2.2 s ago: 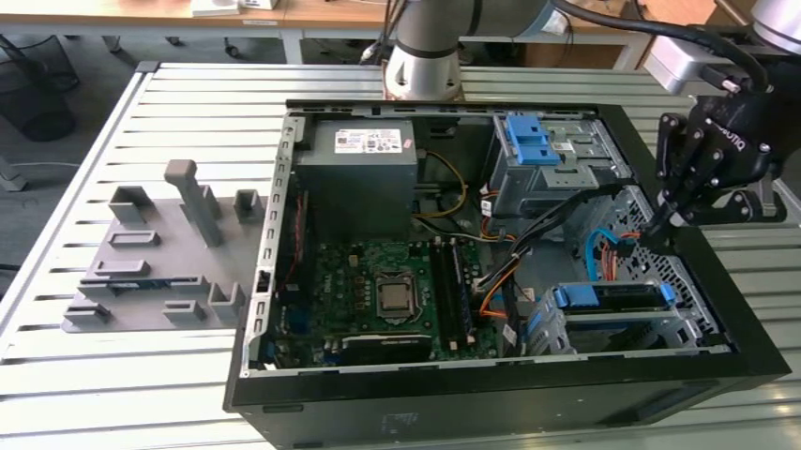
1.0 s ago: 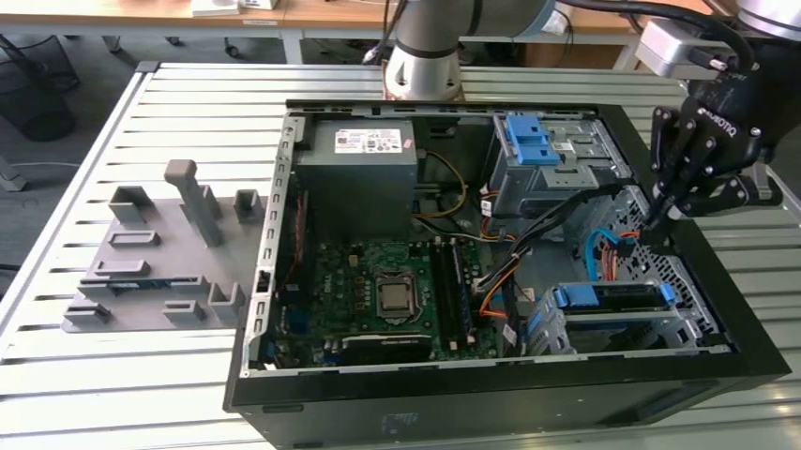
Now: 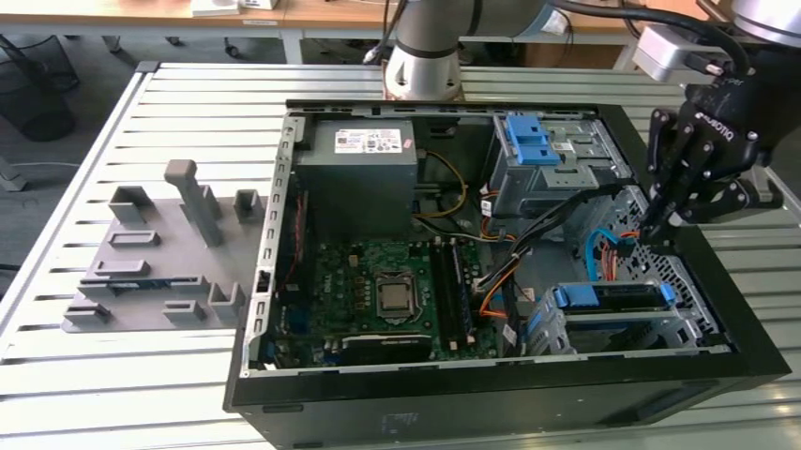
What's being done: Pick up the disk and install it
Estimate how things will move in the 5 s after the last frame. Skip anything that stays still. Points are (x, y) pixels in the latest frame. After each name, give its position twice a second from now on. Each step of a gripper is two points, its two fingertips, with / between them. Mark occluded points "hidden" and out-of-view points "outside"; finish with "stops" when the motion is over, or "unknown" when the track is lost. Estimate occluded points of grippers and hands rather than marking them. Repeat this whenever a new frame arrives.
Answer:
gripper: (653, 225)/(661, 237) (652, 226)/(660, 238) (651, 228)/(659, 239) (652, 231)/(656, 237) (653, 232)/(656, 237) (654, 236)/(657, 241) (655, 241)/(658, 246) (653, 241)/(657, 247) stops

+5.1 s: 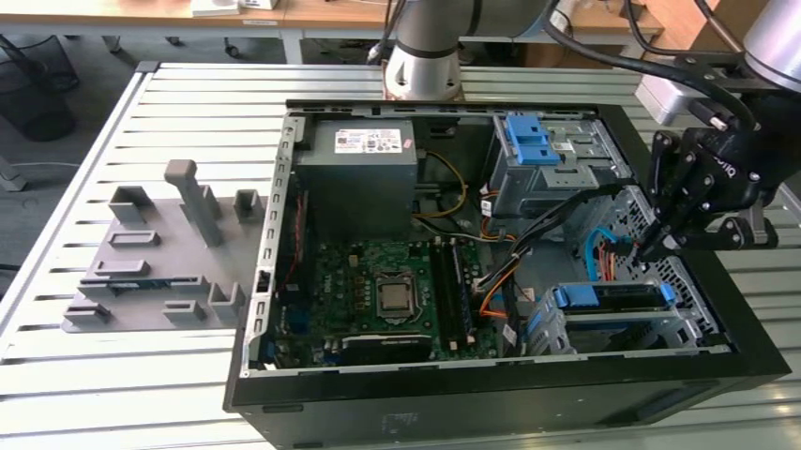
gripper: (651, 247)/(654, 253) (652, 254)/(655, 259) (651, 256)/(654, 262) (651, 262)/(654, 268) (648, 267)/(651, 273) (646, 270)/(649, 276) (645, 273)/(648, 279) stops

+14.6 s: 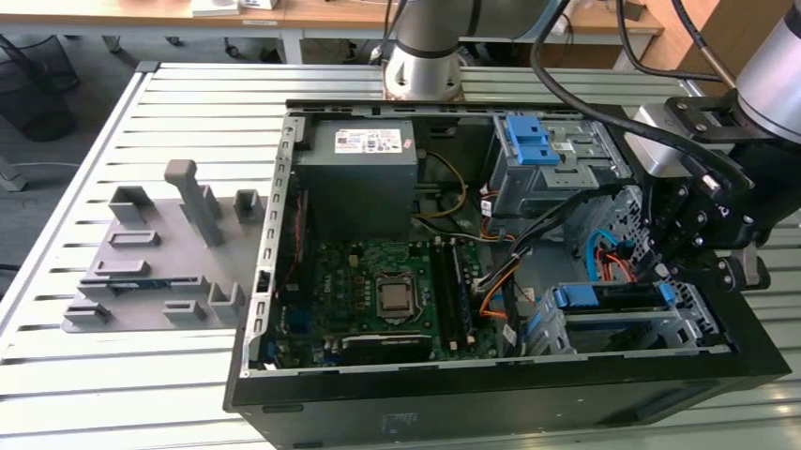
gripper: (646, 276)/(646, 276) (646, 276)/(646, 276) (642, 276)/(643, 276) (647, 270)/(648, 271) (653, 264)/(653, 265) (649, 262)/(649, 263) (641, 262)/(642, 263) (643, 258)/(643, 258) (640, 255)/(640, 256) stops

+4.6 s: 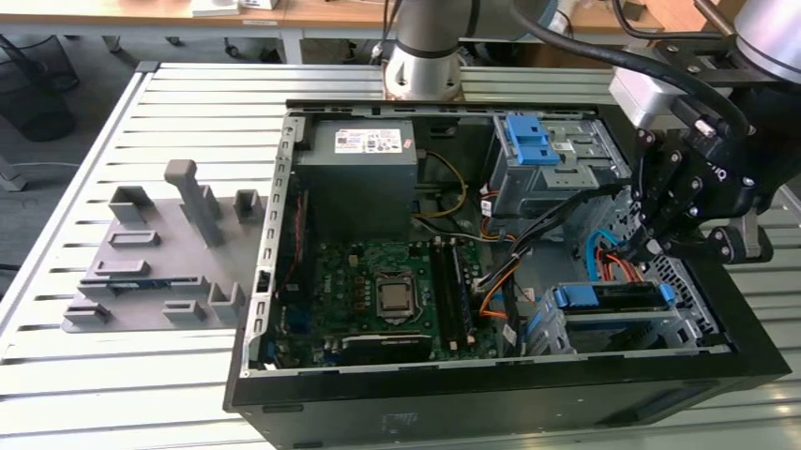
gripper: (637, 255)/(637, 256) (638, 253)/(638, 253) (637, 252)/(637, 252) (636, 251)/(637, 253) (634, 248)/(638, 255) (633, 248)/(637, 255) (629, 243)/(637, 257) (626, 241)/(634, 255) (624, 238)/(631, 252) stops

